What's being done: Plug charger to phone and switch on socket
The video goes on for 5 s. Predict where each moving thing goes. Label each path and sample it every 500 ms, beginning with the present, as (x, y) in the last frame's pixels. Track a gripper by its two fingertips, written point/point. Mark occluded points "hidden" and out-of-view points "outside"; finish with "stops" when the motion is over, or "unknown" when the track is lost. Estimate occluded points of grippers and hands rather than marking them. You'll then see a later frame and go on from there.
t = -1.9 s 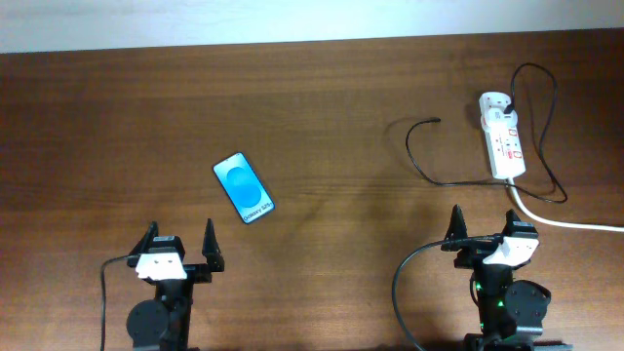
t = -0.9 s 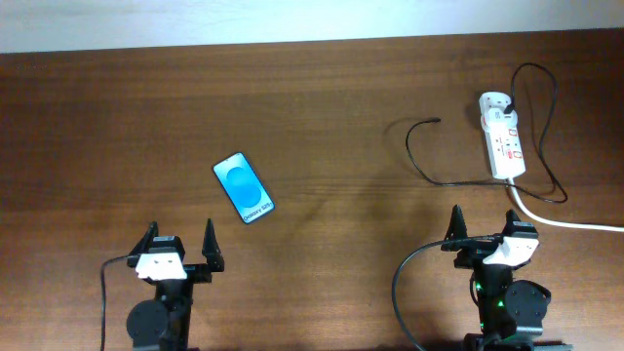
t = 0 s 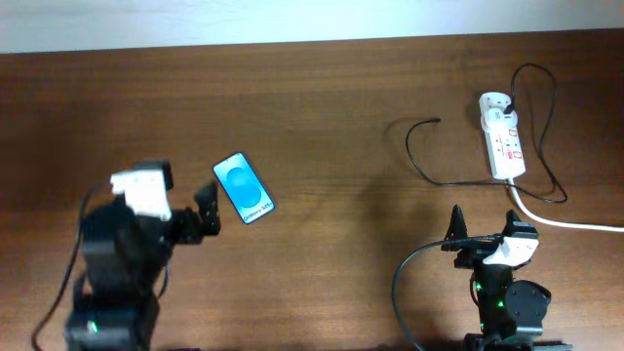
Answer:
blue-screen smartphone: (244, 187) (244, 187) (244, 187) (244, 187) (244, 187) (244, 187) (244, 187) (241, 189) (239, 192) (242, 201) (248, 197)
robot's left gripper: (158, 186)/(212, 185) (218, 164)/(263, 159) (196, 155)/(242, 134) (214, 174)/(256, 156) (225, 192)/(263, 175) (221, 198)/(257, 178) (230, 203)/(268, 184) (222, 204)/(257, 181) (226, 202)/(253, 183) (229, 212)/(256, 194) (235, 210)/(264, 193)

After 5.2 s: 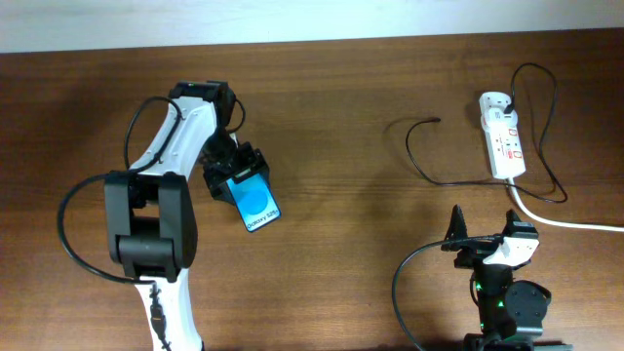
blue-screen smartphone: (251, 195) (255, 195) (260, 197) (273, 189) (286, 182) (294, 174) (288, 167) (284, 165) stops
robot's left gripper: (238, 204)/(268, 187) (244, 204)/(275, 187) (250, 208)/(280, 188) (284, 194)/(305, 163) (287, 191)/(307, 160) (287, 191)/(307, 160) (277, 174)/(300, 152) (274, 174)/(298, 153) (274, 175)/(298, 154) stops
robot's right gripper: (458, 208)/(508, 212) (458, 208)/(508, 212) (458, 208)/(508, 212) (458, 208)/(508, 212) (458, 208)/(508, 212) (458, 208)/(508, 212) (445, 210)/(493, 208) (446, 205)/(482, 210) (430, 125)/(454, 152) (431, 110)/(437, 135) (429, 121)/(431, 134)

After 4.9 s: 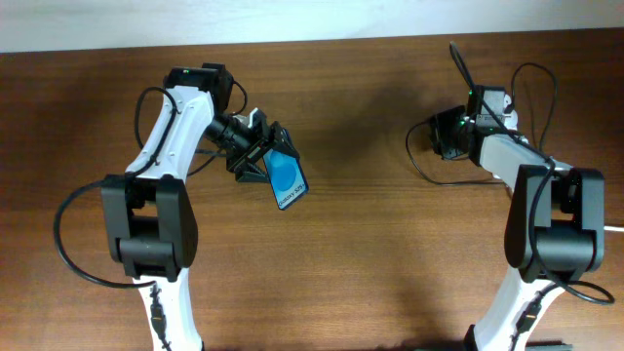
black charger cable: (499, 183) (499, 183) (499, 183) (499, 183) (499, 183) (499, 183) (497, 185) (490, 202) (473, 204) (459, 207) (452, 212)
robot's right gripper: (429, 121)/(432, 136) (426, 118)/(428, 128) (427, 118)/(428, 126) (427, 117)/(429, 125) (426, 119)/(427, 127) (428, 119)/(429, 126) (416, 126)/(416, 127) (388, 218)/(388, 218) (327, 217)/(327, 217) (302, 220)/(303, 220) (300, 217)/(301, 217)

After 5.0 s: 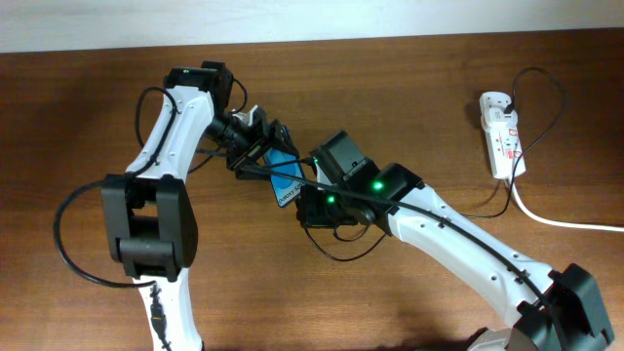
robot's left gripper: (273, 176)/(297, 155) (273, 176)/(297, 155) (273, 176)/(297, 155) (272, 177)/(296, 156) (271, 177)/(295, 156) (271, 176)/(295, 155) (273, 176)/(296, 155) (271, 171)/(294, 150) (275, 174)/(298, 153) (260, 156)/(287, 142) (259, 156)/(292, 151)
robot's right gripper: (300, 217)/(301, 217) (298, 218)/(298, 218) (301, 223)/(302, 223) (301, 220)/(301, 220) (299, 219)/(300, 219) (297, 218)/(298, 218) (297, 218)/(298, 218) (294, 209)/(294, 209) (297, 197)/(303, 197) (342, 196)/(363, 192) (323, 209)/(344, 205)

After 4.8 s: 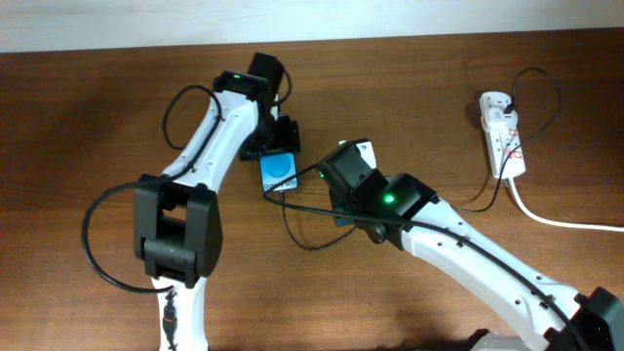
blue-screen smartphone: (278, 159) (282, 164) (287, 170) (292, 175) (290, 175) (305, 172) (332, 167) (328, 180) (331, 180) (328, 183) (327, 183)
black charger cable: (448, 205) (448, 206) (448, 207) (448, 209) (448, 209) (454, 209) (464, 210) stops
robot's left gripper: (260, 157)/(293, 151) (271, 174)/(304, 166) (280, 181)/(312, 170) (280, 182)/(312, 171) (271, 179)/(303, 168) (280, 174)/(312, 164) (317, 165)/(351, 166) (313, 180)/(345, 181) (311, 180)/(350, 180) (307, 195)/(347, 183) (287, 176)/(330, 171)
robot's right gripper: (347, 197)/(364, 194) (292, 219)/(318, 214) (303, 221)/(309, 220) (300, 225)/(311, 223) (295, 219)/(296, 219) (302, 220)/(341, 210) (416, 210)/(474, 203) (419, 208)/(479, 202) (421, 204)/(482, 200) (403, 199)/(465, 195) (409, 200)/(471, 196)

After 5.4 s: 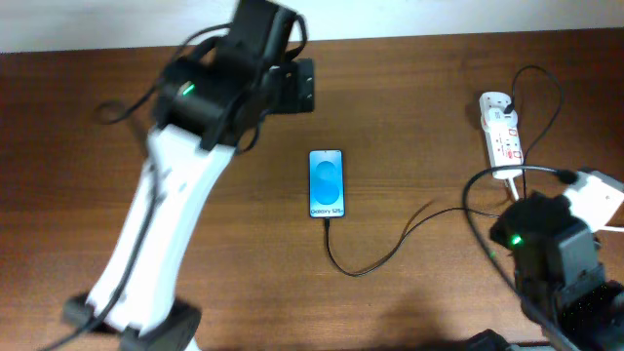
robot's left gripper: (249, 84)/(305, 83) (141, 206)/(211, 201) (90, 287)/(163, 282) outside/(107, 320) outside stops
robot's right gripper: (531, 195)/(532, 195) (530, 190)/(531, 190) (544, 163)/(545, 163) (559, 156)/(559, 156) (535, 123)/(535, 123) (518, 129)/(518, 129) (515, 126)/(515, 126) (518, 129)/(518, 129) (514, 135)/(514, 135) (515, 131)/(515, 131) (509, 133)/(510, 134)

